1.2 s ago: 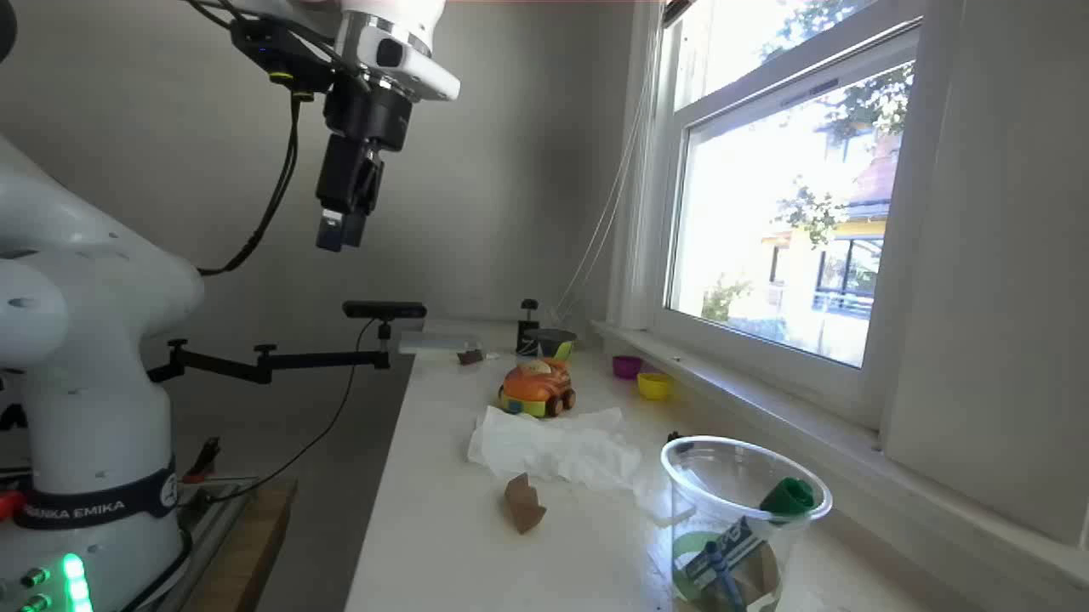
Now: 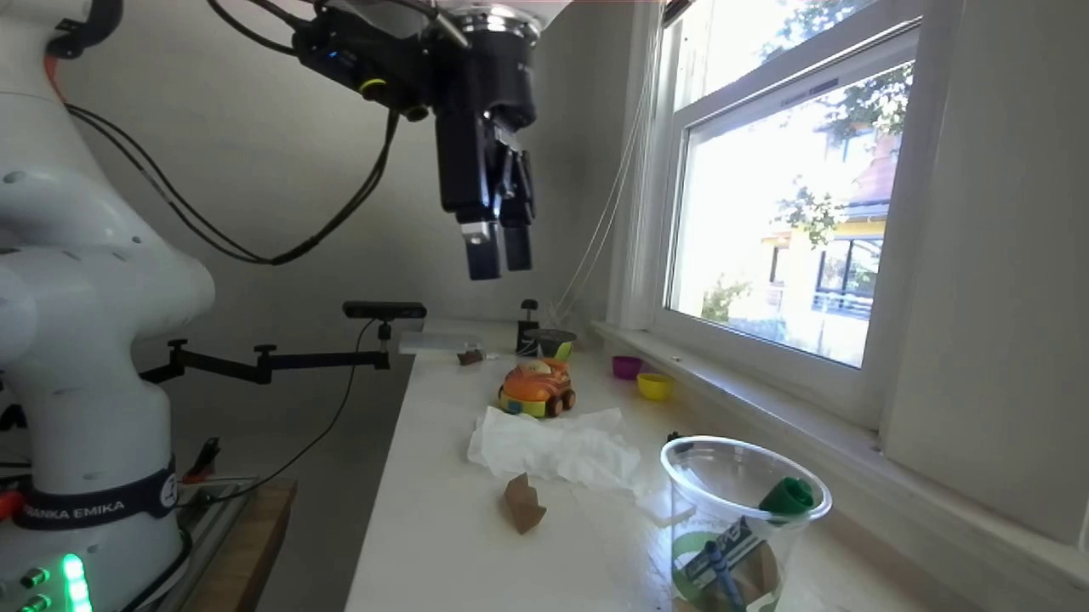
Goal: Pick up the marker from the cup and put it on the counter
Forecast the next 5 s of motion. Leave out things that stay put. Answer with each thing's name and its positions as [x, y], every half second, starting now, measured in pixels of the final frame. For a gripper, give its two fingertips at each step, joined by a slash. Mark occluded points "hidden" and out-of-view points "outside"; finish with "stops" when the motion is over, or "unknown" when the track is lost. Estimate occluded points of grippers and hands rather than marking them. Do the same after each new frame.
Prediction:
green-capped marker: [747, 532] [747, 532] [747, 532] [747, 532] [747, 532] [748, 533] [750, 522] [766, 387] [725, 260] [620, 294] [563, 357]
clear plastic cup: [738, 524] [738, 524] [738, 524] [738, 524] [738, 524] [740, 524] [739, 523] [727, 521] [715, 520] stops
gripper: [484, 279]/[518, 273] [652, 315]/[700, 302] [730, 440]/[818, 408] [763, 521]/[824, 502] [777, 500]/[831, 485] [778, 500]/[816, 490] [789, 501]/[808, 495] [826, 326]/[841, 324] [754, 200]/[765, 198] [645, 252]/[658, 253] [582, 358]/[598, 360]

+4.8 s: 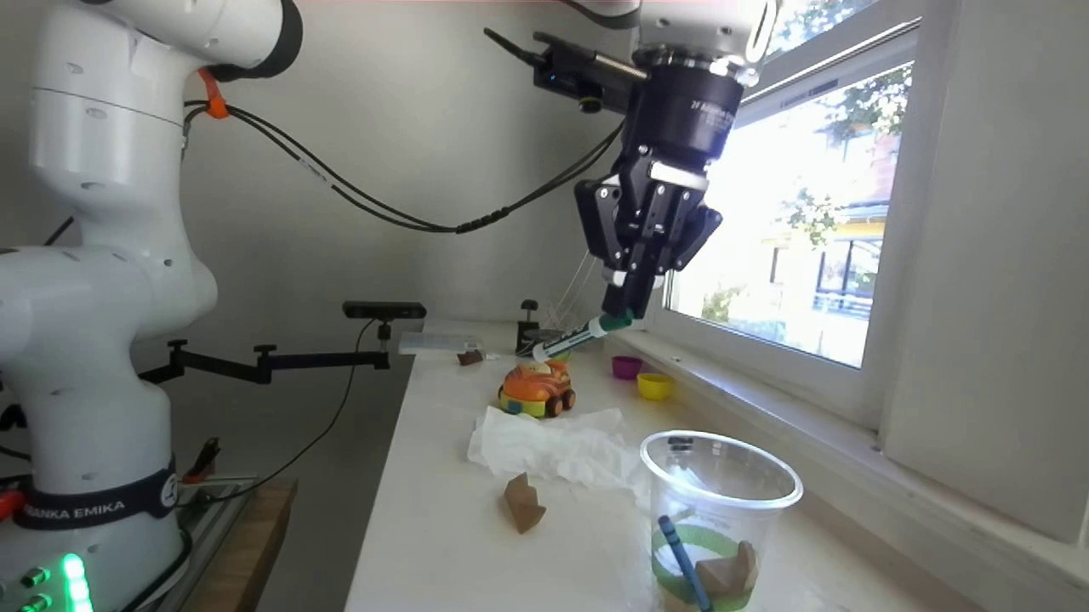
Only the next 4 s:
green-capped marker: [582, 335] [543, 384] [535, 409] [535, 424] [529, 434] [531, 444] stops
gripper: [613, 315]/[628, 316] [560, 388]/[575, 388] [553, 416]/[568, 416] [553, 430]/[567, 430] [532, 440]/[557, 441] [529, 396]/[588, 396] [513, 233]/[567, 241] [518, 200]/[548, 203] [528, 260]/[527, 249]

